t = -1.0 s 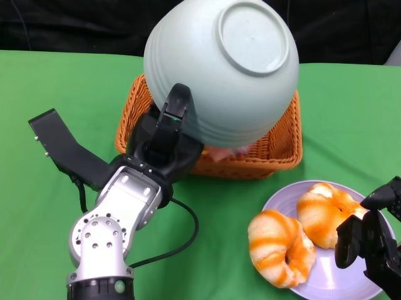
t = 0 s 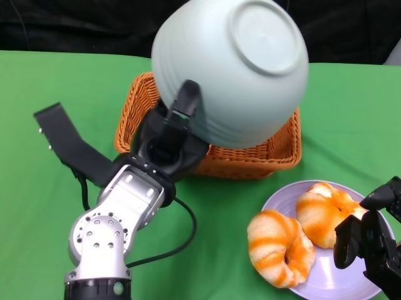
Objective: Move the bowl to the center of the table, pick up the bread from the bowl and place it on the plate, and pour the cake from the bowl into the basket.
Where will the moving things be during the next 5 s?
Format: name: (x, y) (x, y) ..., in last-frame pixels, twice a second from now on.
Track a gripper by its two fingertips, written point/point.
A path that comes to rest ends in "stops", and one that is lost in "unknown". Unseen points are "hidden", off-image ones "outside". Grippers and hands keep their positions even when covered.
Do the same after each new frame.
pale green bowl: (230, 70) (227, 112) (223, 153) (203, 174) (184, 195) (164, 216) (172, 217) (176, 222) (177, 237) (172, 244) (172, 244)
left gripper: (191, 82)/(213, 102) (188, 150)/(210, 135) (185, 217)/(207, 167) (170, 232)/(187, 188) (156, 246)/(166, 209) (141, 260)/(146, 230) (144, 263)/(153, 239) (143, 272)/(152, 255) (127, 292)/(164, 240) (133, 289)/(173, 223) (114, 259)/(153, 220)

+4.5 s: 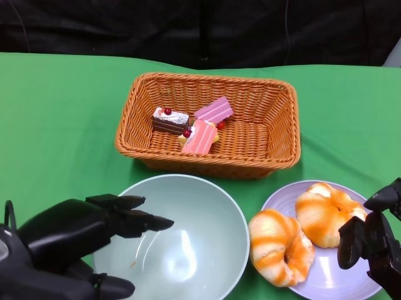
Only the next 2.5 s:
left gripper: (133, 289)/(173, 223) (114, 259)/(153, 220) (94, 229)/(134, 217) (74, 199)/(114, 214) (69, 192)/(112, 204) (67, 191)/(111, 202)

